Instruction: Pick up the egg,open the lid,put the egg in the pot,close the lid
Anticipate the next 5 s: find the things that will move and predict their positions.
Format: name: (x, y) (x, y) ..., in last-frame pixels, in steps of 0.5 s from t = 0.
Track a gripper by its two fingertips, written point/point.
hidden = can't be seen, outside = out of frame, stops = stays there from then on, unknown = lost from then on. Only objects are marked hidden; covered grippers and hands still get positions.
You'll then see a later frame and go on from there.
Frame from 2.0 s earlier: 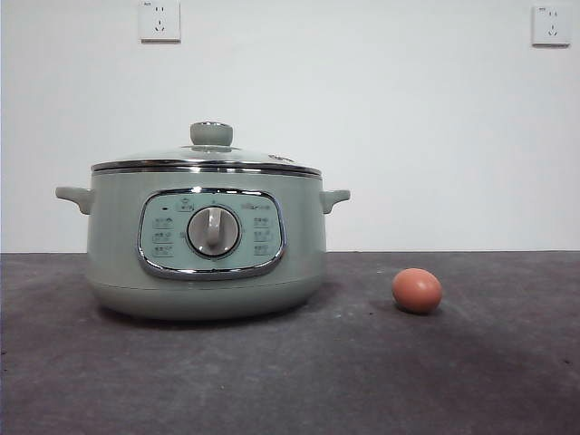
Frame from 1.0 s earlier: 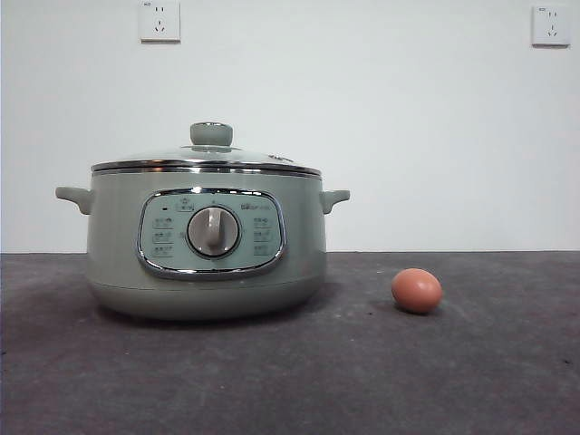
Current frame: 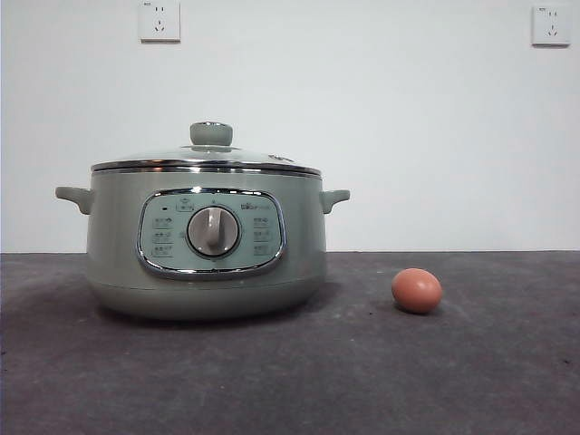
glass pot lid: (207, 153) (207, 153) (207, 153) (207, 153) (205, 141) (195, 82) hidden hidden hidden hidden hidden
brown egg: (417, 291) (417, 291) (417, 291) (417, 291) (417, 291) (417, 291) (417, 291) (417, 291) (417, 291) (419, 229) (337, 93)
left gripper: outside (121, 20)/(163, 0) (182, 125)/(235, 110) (195, 144)/(234, 139) (192, 130)/(229, 127) (176, 62)/(217, 57) outside outside outside outside outside
right gripper: outside outside outside outside outside outside (388, 237)/(464, 247) (385, 270)/(461, 276) (389, 294)/(448, 294) (397, 229)/(442, 227) (316, 90)/(359, 94)

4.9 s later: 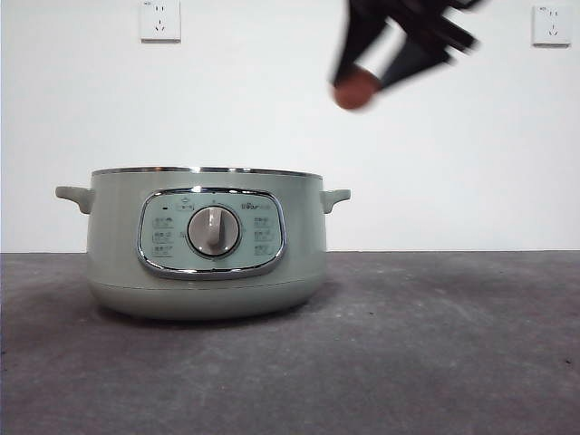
glass pot lid: hidden hidden hidden hidden hidden (109, 0) (172, 57) (208, 127) (194, 148) (194, 149) (205, 148)
brown egg: (356, 88) (206, 131) hidden hidden hidden hidden hidden hidden hidden hidden hidden
left gripper: outside outside outside outside outside outside (176, 43)/(217, 42) (196, 104)/(235, 102) (182, 132)/(220, 131) (182, 134)/(220, 133) (193, 135)/(231, 133)
right gripper: (334, 85)/(378, 89) (186, 130)/(226, 135) (189, 227)/(228, 229) (198, 156)/(242, 162) (204, 114)/(251, 122) outside outside outside outside outside outside

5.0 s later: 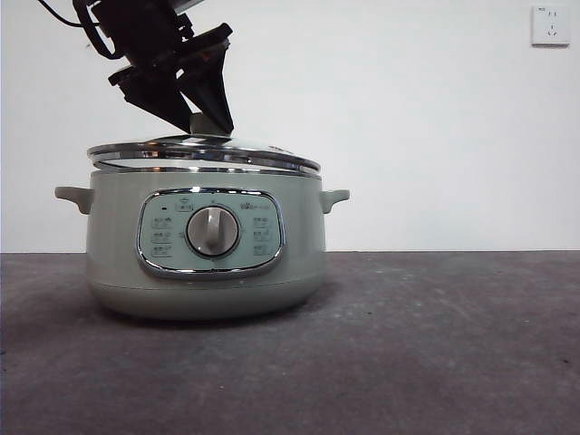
left gripper: (193, 134)/(231, 132) (195, 143)/(232, 141) (192, 146)/(233, 140) (190, 142)/(228, 135) (176, 101)/(214, 90) outside outside outside outside outside outside

